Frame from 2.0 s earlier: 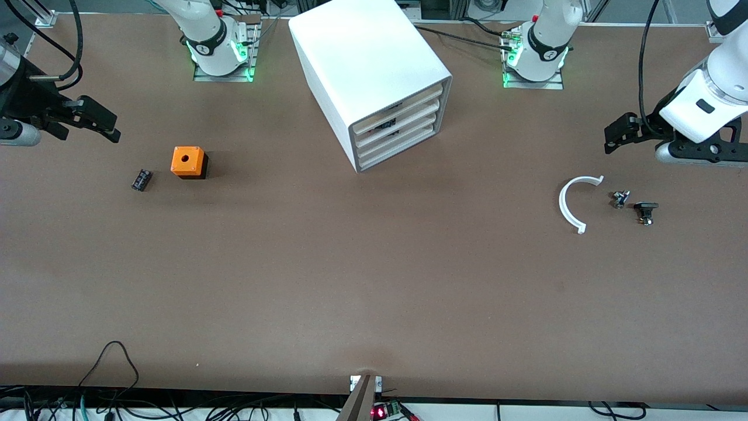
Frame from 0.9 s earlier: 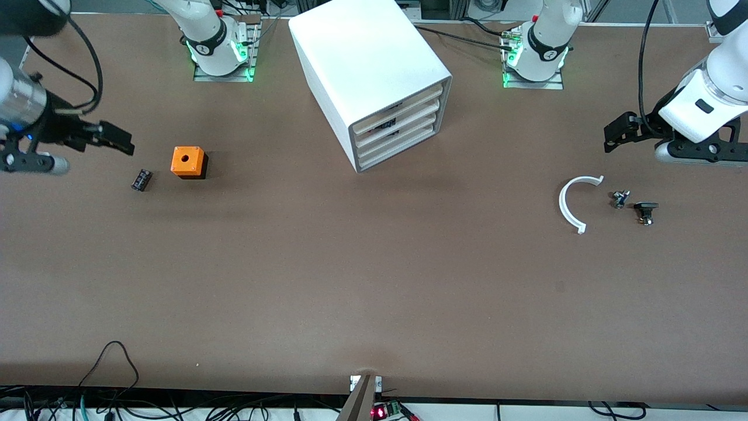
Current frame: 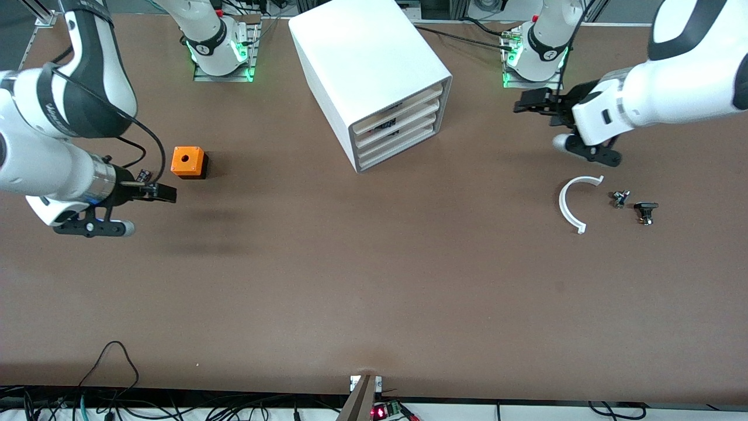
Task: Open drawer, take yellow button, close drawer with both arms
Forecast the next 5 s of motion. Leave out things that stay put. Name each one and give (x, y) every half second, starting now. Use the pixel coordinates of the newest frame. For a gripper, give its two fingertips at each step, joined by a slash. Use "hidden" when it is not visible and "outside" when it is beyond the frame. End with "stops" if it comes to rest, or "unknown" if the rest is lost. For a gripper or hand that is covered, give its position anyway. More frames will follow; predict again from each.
white drawer: (383, 82) (383, 82) (383, 82) (383, 82) (383, 82) (383, 82) (386, 87) (406, 117) (416, 132) stops
robot's left gripper: (515, 108)/(548, 121) (486, 109)/(508, 133) (462, 121)/(474, 143) (441, 109)/(446, 126) (423, 96)/(425, 112) (416, 94)/(417, 104) (417, 100)/(417, 103) (445, 136)/(445, 139) (456, 152)/(457, 155) (470, 147)/(475, 163) (509, 151)/(529, 165)
robot's right gripper: (134, 197)/(173, 199) (167, 207)/(205, 210) (189, 205)/(225, 212) (218, 201)/(252, 216) (248, 200)/(279, 220) (272, 192)/(301, 216) (286, 182)/(312, 209) (326, 179)/(348, 209) (379, 155)/(400, 185) (403, 140)/(427, 165) (417, 139)/(441, 164)

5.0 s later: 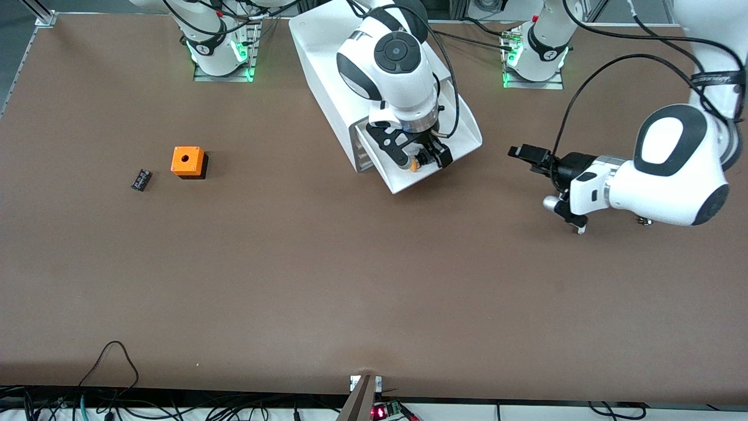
white drawer: (417, 136) (417, 136) (417, 136) (417, 136) (417, 136) (417, 136) (417, 136) (410, 126) (397, 107) (387, 90) (383, 82)
yellow button with black body: (423, 158) (423, 158) (423, 158) (400, 161) (320, 203) (265, 233) (224, 251) (192, 258) stops
robot's left gripper: (511, 152)/(532, 166) (552, 167)/(588, 179) (579, 187)/(623, 197) (568, 195)/(612, 199) (535, 210)/(572, 200) (477, 208)/(510, 194) (434, 192)/(464, 176) (419, 175)/(449, 161) (405, 153)/(436, 142) (397, 137)/(428, 126) (392, 129)/(423, 119)
robot's right gripper: (417, 140)/(441, 164) (420, 144)/(439, 162) (424, 147)/(434, 157) (403, 149)/(415, 159) (325, 186)/(339, 195) (261, 220)/(276, 224) (215, 243)/(229, 245) (185, 251)/(199, 251) (178, 251)/(192, 251) (164, 255)/(194, 255) (130, 245)/(165, 244)

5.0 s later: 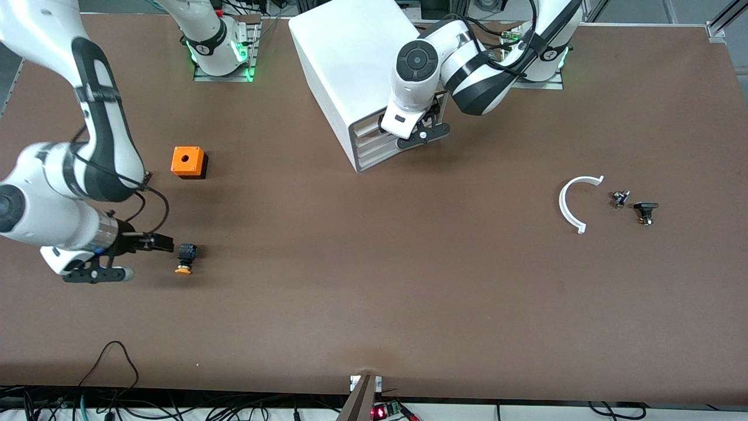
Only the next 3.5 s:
robot's left gripper: (392, 129)/(423, 119) (390, 127)/(421, 117) (396, 133)/(427, 121) (445, 150)/(482, 140) (491, 167)/(531, 165) (550, 176)/(593, 182) (599, 169)/(645, 176) (611, 158)/(657, 161)
robot's right gripper: (133, 247)/(168, 247) (104, 209)/(143, 209) (75, 158)/(119, 159) (67, 144)/(113, 147) (66, 143)/(113, 146) (63, 138)/(110, 141) stops

